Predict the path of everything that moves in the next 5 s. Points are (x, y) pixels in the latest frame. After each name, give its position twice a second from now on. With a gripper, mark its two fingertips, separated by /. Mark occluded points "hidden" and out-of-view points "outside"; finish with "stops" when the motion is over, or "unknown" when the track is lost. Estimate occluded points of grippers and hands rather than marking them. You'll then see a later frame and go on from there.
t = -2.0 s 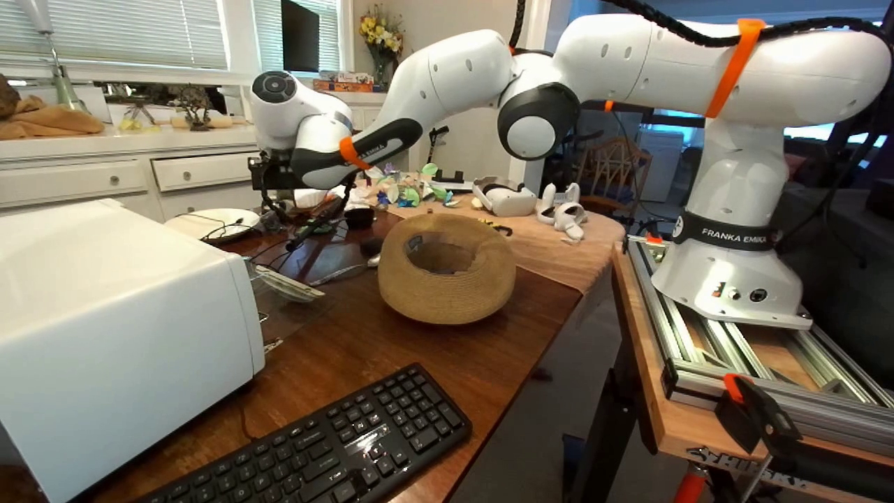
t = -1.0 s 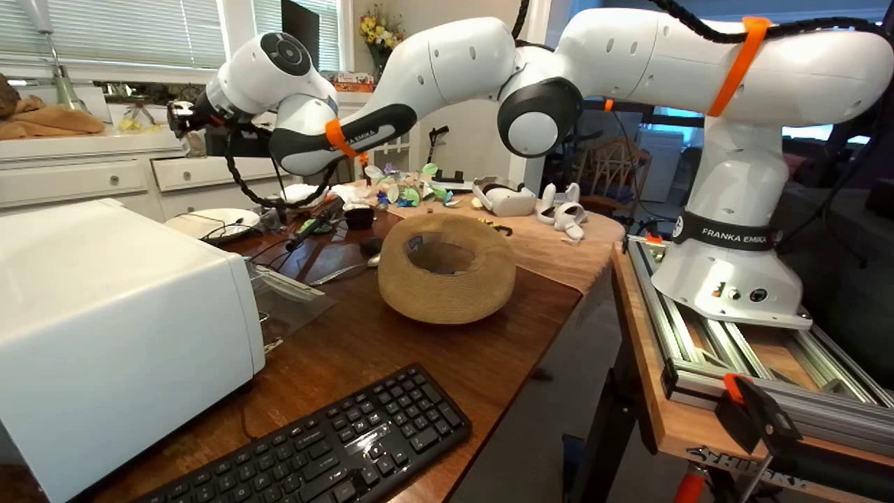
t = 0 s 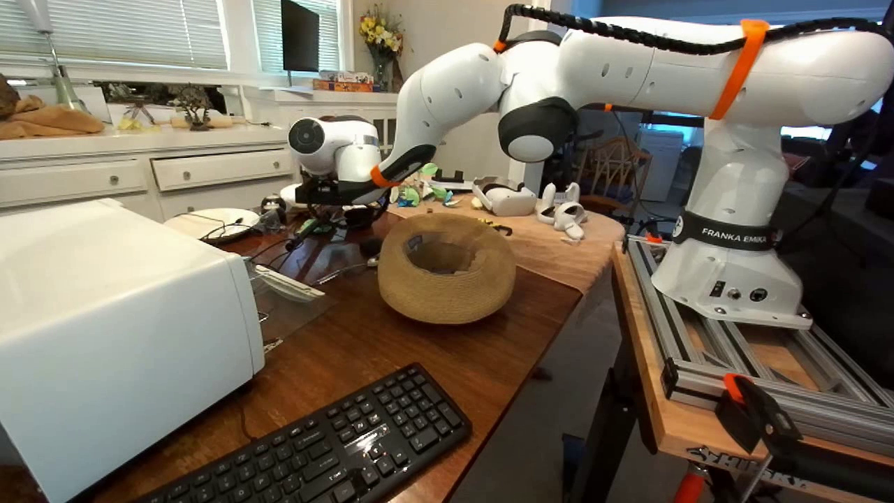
gripper: (341, 179)/(325, 178) (380, 200)/(366, 198) (384, 203)/(370, 202) (380, 201)/(366, 200) (383, 199)/(369, 200) (382, 189)/(367, 190) (384, 193)/(370, 195) (379, 193)/(364, 195) stops

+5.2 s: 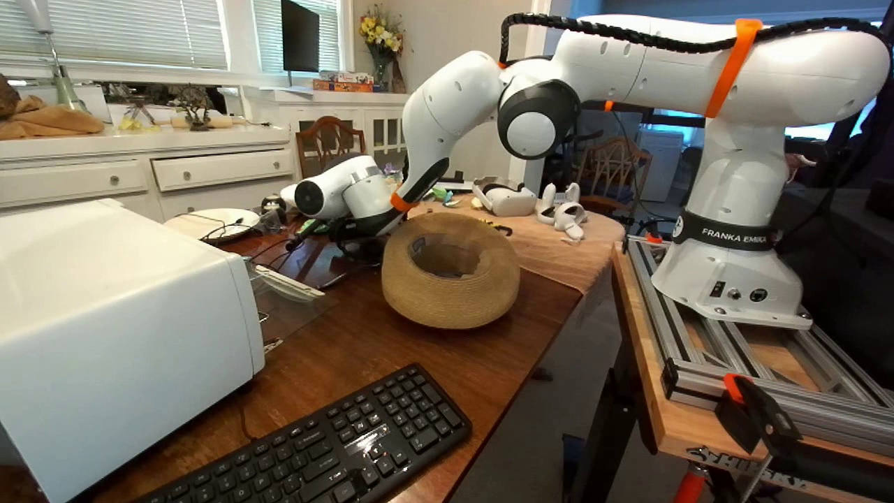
gripper: (374, 197)/(360, 200) (373, 197)/(359, 199) (367, 199)/(352, 202) (371, 193)/(356, 196) (368, 186)/(354, 189) (368, 186)/(353, 189) (372, 191)/(357, 193) (373, 196)/(359, 198) (379, 195)/(351, 199) (373, 192)/(344, 195) (370, 186)/(341, 188)

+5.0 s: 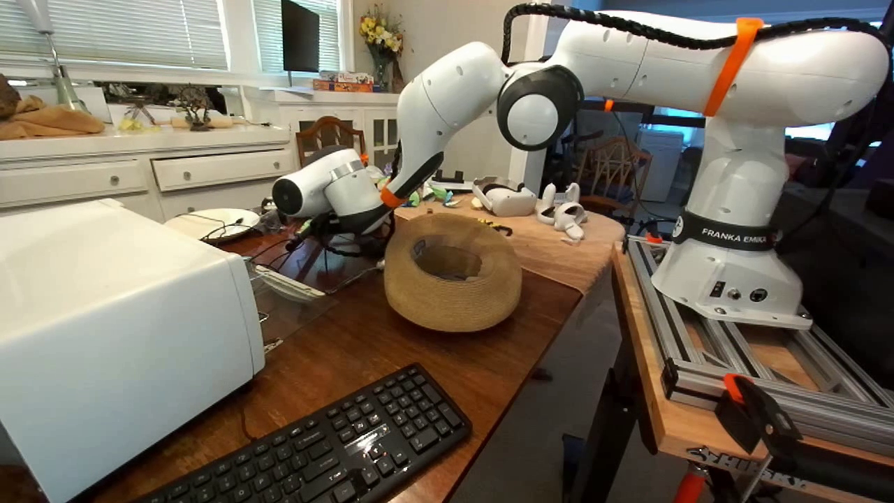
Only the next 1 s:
gripper: (370, 186)/(341, 188) (337, 163)/(304, 161) (321, 155)/(287, 152)

